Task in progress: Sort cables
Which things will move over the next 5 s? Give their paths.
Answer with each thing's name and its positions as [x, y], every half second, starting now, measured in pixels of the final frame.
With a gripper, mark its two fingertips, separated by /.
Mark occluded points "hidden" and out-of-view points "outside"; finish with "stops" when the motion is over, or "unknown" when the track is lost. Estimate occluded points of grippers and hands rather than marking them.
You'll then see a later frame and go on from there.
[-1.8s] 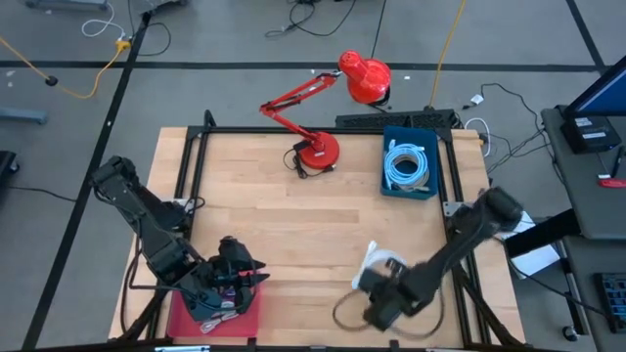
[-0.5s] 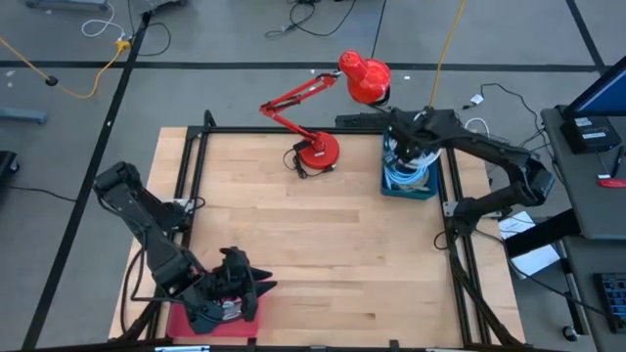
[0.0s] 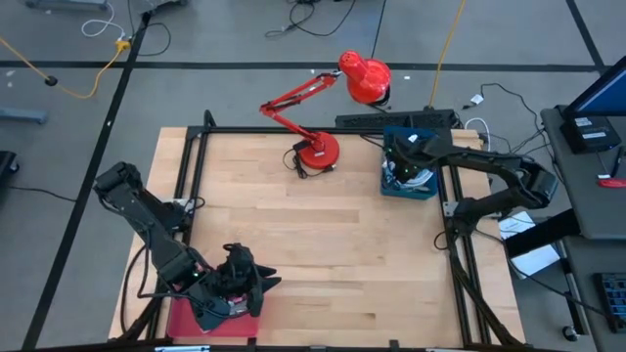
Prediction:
robot's left gripper: [278, 271]/[283, 278] [281, 266]/[286, 273] [282, 264]/[287, 272] [286, 257]/[291, 264] [287, 262]/[292, 269] stops
robot's right gripper: [397, 177]/[398, 177] [389, 171]/[397, 166] [397, 174]/[400, 172] [377, 190]/[377, 190] [376, 190]/[376, 190] [387, 190]/[387, 190] [373, 189]/[373, 189] [374, 190]/[374, 190] [386, 187]/[386, 187] [374, 176]/[374, 176] [407, 162]/[407, 162]

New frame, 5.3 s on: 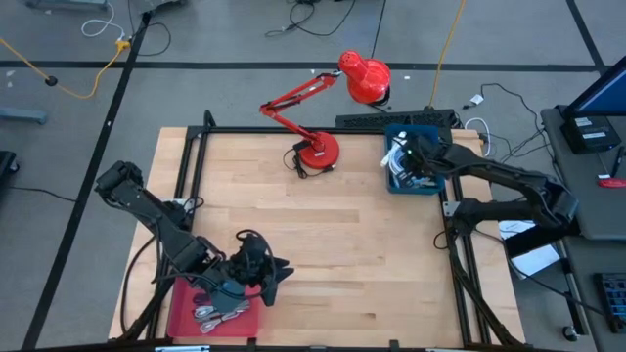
white coiled cable: [409, 158] [410, 158] [410, 159] [411, 160] [412, 161] [412, 162] [420, 164] [426, 167] stops
robot's right gripper: [414, 168]/[414, 168] [418, 168]/[418, 168] [424, 166]/[424, 166] [424, 162]/[424, 162] [402, 151]/[402, 151] [391, 157]/[391, 157] [407, 172]/[407, 172] [409, 166]/[409, 166] [404, 153]/[404, 153] [417, 165]/[417, 165] [424, 170]/[424, 170]

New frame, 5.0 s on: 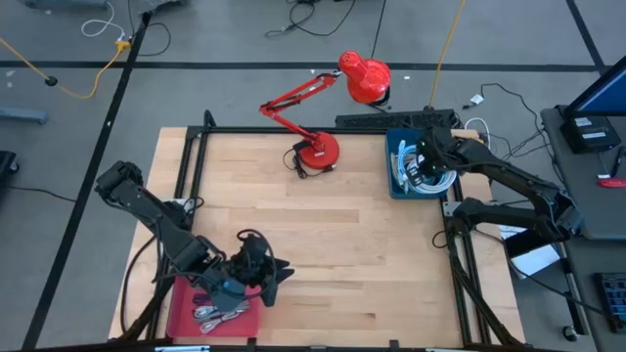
white coiled cable: [429, 169] [427, 169] [425, 168] [423, 168] [421, 168] [417, 167] stops
robot's right gripper: [424, 170]/[424, 170] [418, 168]/[418, 168] [410, 160]/[410, 160] [418, 167]/[418, 167] [415, 168]/[415, 168] [409, 173]/[409, 173] [403, 158]/[403, 158] [413, 165]/[413, 165] [419, 166]/[419, 166] [424, 164]/[424, 164] [426, 165]/[426, 165]

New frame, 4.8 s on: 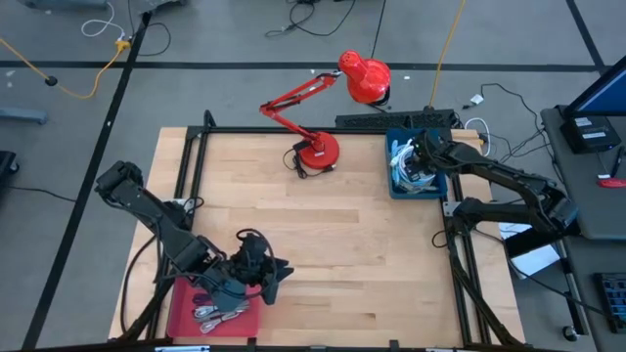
robot's left gripper: [290, 263]/[295, 269] [290, 263]/[294, 269] [289, 264]/[294, 270] [289, 264]/[294, 271] [289, 264]/[294, 271] [299, 248]/[304, 254] [331, 213]/[333, 220] [291, 163]/[291, 163] [229, 156]/[229, 156] [242, 177]/[242, 177] [247, 179]/[247, 179]
robot's right gripper: [427, 163]/[427, 163] [425, 168]/[425, 168] [424, 168]/[424, 168] [420, 170]/[425, 167] [413, 166]/[420, 163] [404, 141]/[410, 138] [418, 139]/[416, 136] [445, 127]/[445, 127] [440, 133]/[440, 133] [401, 173]/[401, 172] [394, 180]/[394, 180]

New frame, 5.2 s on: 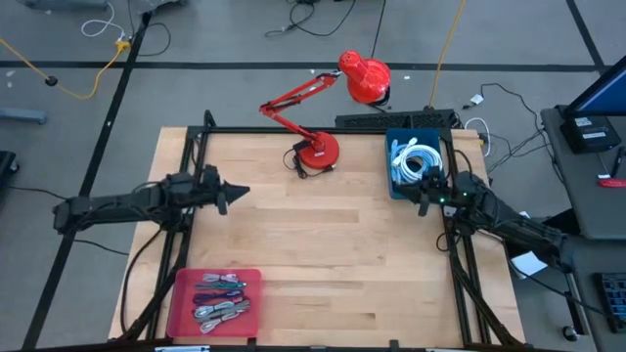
robot's right gripper: [393, 189]/[393, 189] [395, 200]/[395, 200] [399, 195]/[399, 195] [396, 194]/[396, 194] [390, 178]/[390, 178] stops

